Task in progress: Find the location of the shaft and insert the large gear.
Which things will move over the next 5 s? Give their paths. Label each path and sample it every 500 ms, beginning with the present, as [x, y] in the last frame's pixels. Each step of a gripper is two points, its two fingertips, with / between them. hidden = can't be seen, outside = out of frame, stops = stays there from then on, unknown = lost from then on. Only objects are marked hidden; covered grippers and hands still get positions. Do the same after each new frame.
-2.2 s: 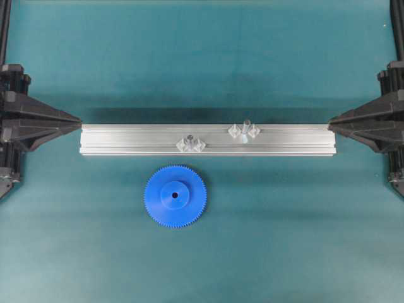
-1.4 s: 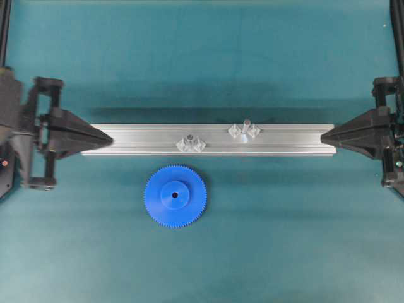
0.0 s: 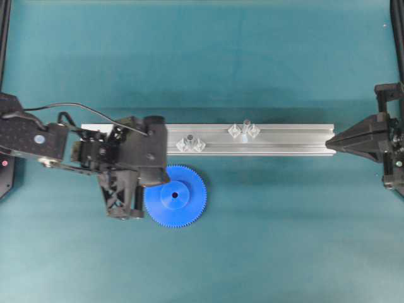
left gripper: [170, 179]/[170, 182] [177, 175]/[176, 189] [179, 174]/[175, 205] [179, 175]/[174, 211] [178, 174]/[174, 214] [177, 175]/[174, 215] [177, 175]/[174, 215] [177, 176]/[174, 215] [177, 178]/[174, 213] [178, 182]/[175, 210] [183, 181]/[180, 209]

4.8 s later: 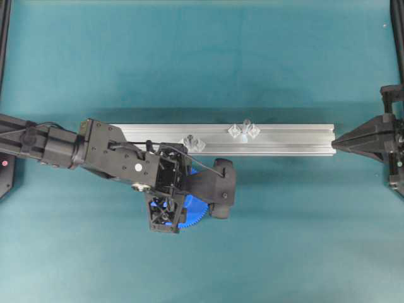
large blue gear: [178, 196] [187, 194] [204, 179] [216, 165] [230, 153] [241, 140] [245, 133] [244, 129] [247, 126] [248, 121] [248, 120]
left gripper: [179, 182]/[176, 210] [189, 179]/[186, 208] [206, 164]/[202, 193] [217, 149]/[214, 180] [231, 137]/[228, 168] [241, 125]/[240, 155] [245, 118]/[244, 147] [244, 114]/[244, 144] [247, 110]/[248, 140] [247, 106]/[249, 136] [247, 104]/[248, 134]

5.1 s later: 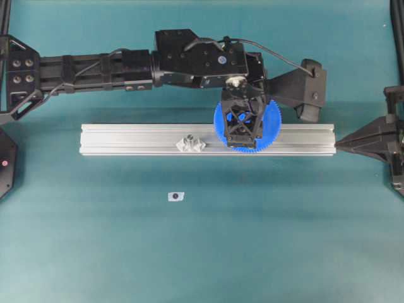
large blue gear: [247, 119] [247, 119] [247, 119] [247, 121] [246, 127] stops
left gripper: [247, 104]/[248, 134] [247, 104]/[248, 134] [247, 104]/[248, 134] [246, 106]/[248, 135] [245, 112]/[247, 141] [245, 112]/[247, 141] [245, 108]/[247, 145] [248, 104]/[249, 145] [244, 104]/[246, 146] [239, 105]/[241, 147] [239, 106]/[241, 149]

